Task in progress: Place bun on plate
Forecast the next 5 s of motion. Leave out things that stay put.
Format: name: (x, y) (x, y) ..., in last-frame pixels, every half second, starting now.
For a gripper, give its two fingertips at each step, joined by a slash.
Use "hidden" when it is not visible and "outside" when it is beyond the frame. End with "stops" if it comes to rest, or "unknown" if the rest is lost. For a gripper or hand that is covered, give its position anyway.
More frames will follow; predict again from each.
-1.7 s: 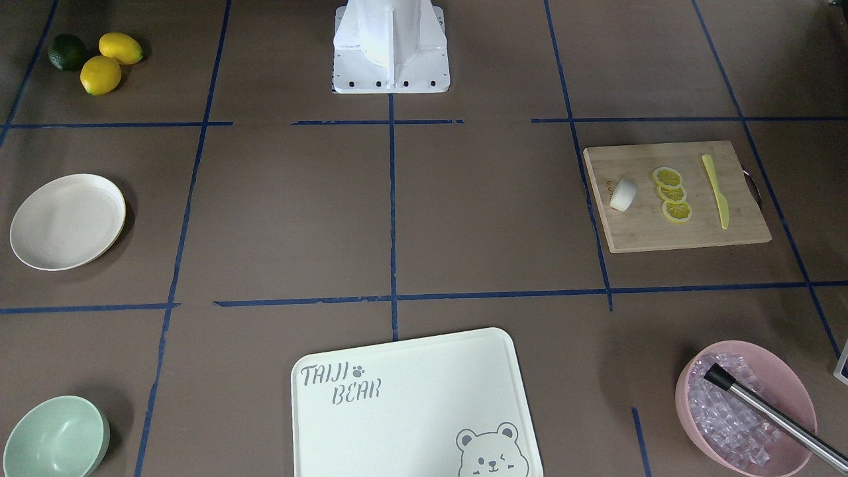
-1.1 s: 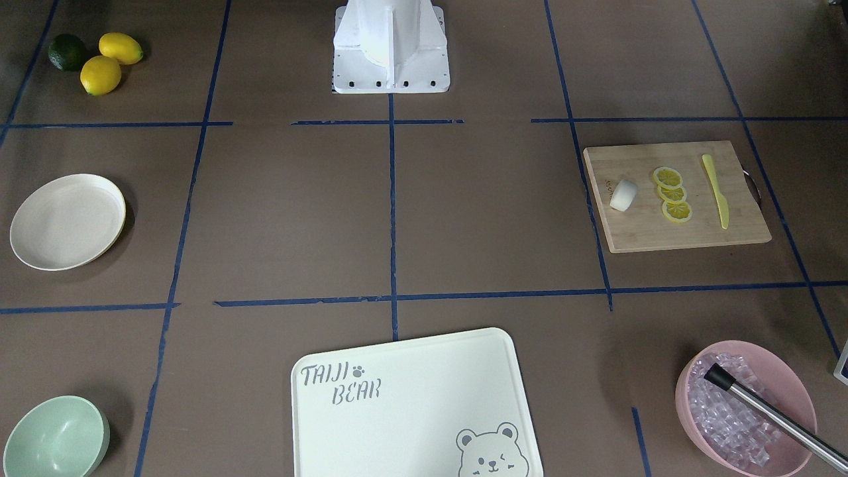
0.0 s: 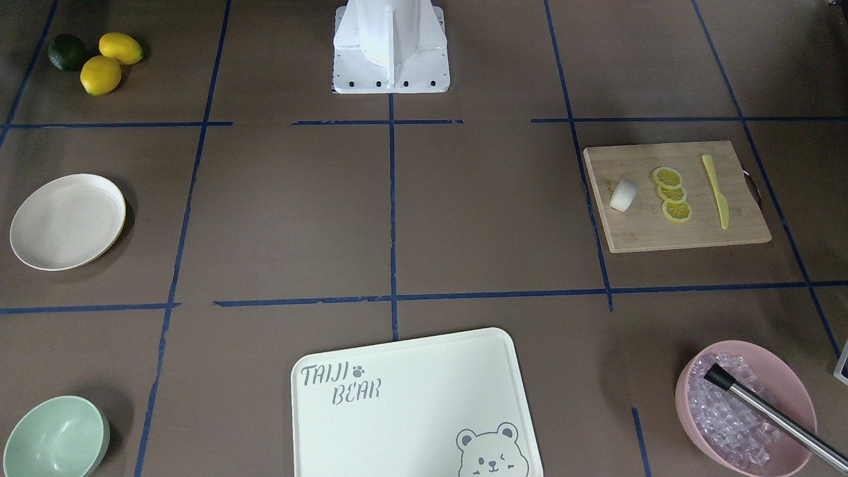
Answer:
round cream plate: (68, 221) (68, 221) (68, 221) (68, 221) (68, 221) (68, 221) (70, 224) (77, 229) (90, 220) (175, 219) (292, 222)
robot's right gripper: outside outside outside (16, 232)/outside (43, 229)/(3, 230) (46, 230)/(7, 231) (41, 232)/(20, 232) (35, 226)/(32, 226) (55, 213)/(53, 213) (162, 224)/(160, 224) (297, 221)/(295, 221)

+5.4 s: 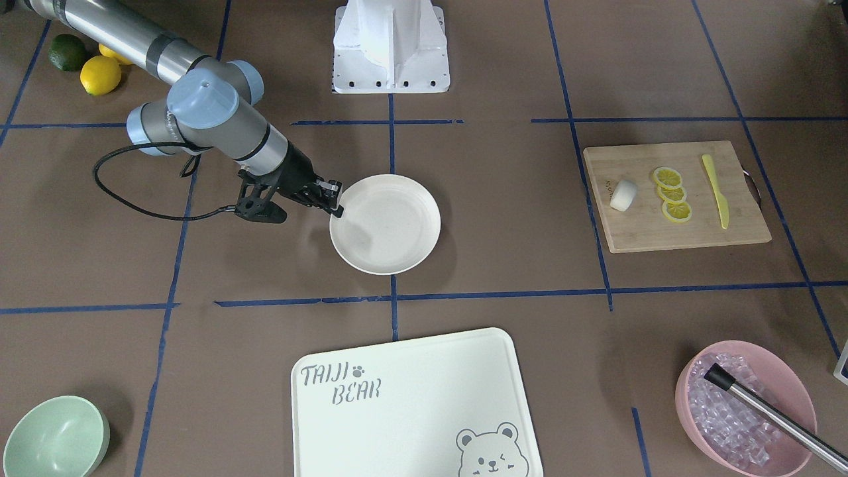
small white bun: (623, 195) (623, 195) (623, 195) (623, 195) (623, 195) (623, 195) (623, 195) (623, 195) (623, 195) (623, 197) (584, 198)
robot's left gripper: outside outside outside outside/(847, 156) (805, 178)/(760, 166) (709, 187)/(665, 170) (664, 191)/(622, 173) (653, 195)/(612, 177) (644, 204)/(603, 186) (635, 205)/(607, 193) (619, 201)/(611, 197)
robot's right gripper: (343, 212)/(342, 212) (346, 209)/(344, 209) (344, 210)/(342, 209) (344, 213)/(319, 211) (277, 218)/(241, 215) (228, 229)/(185, 229) (220, 229)/(177, 230) stops

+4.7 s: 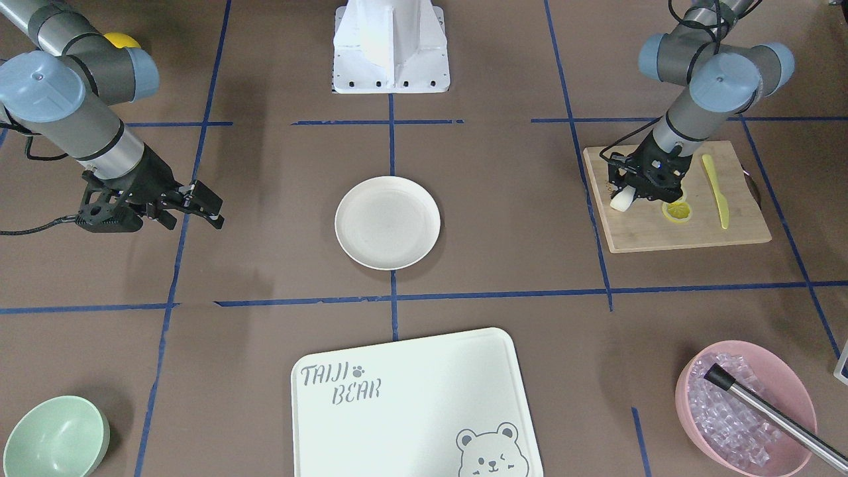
small white bun: (623, 197) (558, 198) (493, 199) (447, 204) (406, 212) (387, 216) (386, 220) stops
robot's left gripper: (627, 203)/(613, 197) (604, 201)/(595, 198) (511, 202)/(502, 200) (419, 216)/(409, 215) (393, 218)/(383, 218) (390, 223)/(379, 222) (392, 229)/(376, 228) (406, 226)/(363, 225) (444, 206)/(397, 205) (561, 190)/(512, 185) (732, 174)/(679, 163)
robot's right gripper: (219, 225)/(176, 226) (216, 220)/(173, 221) (206, 212)/(163, 213) (198, 210)/(154, 212) (197, 209)/(154, 212) (197, 209)/(154, 212) (198, 209)/(155, 212) (199, 209)/(155, 212) (176, 210)/(132, 214) (84, 212)/(35, 219) outside

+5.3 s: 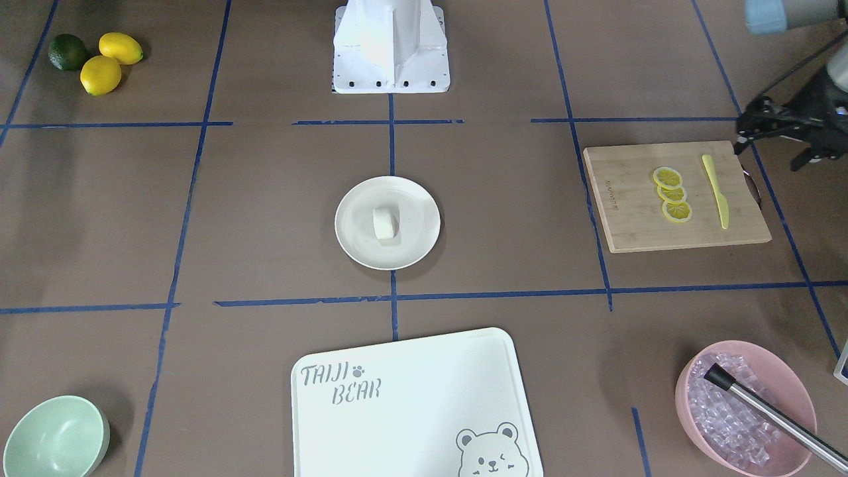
robot's left gripper: (805, 164)/(754, 149) outside/(825, 143) outside outside outside/(847, 151) outside/(847, 150) outside/(846, 147) outside/(842, 142) outside/(843, 141) outside outside

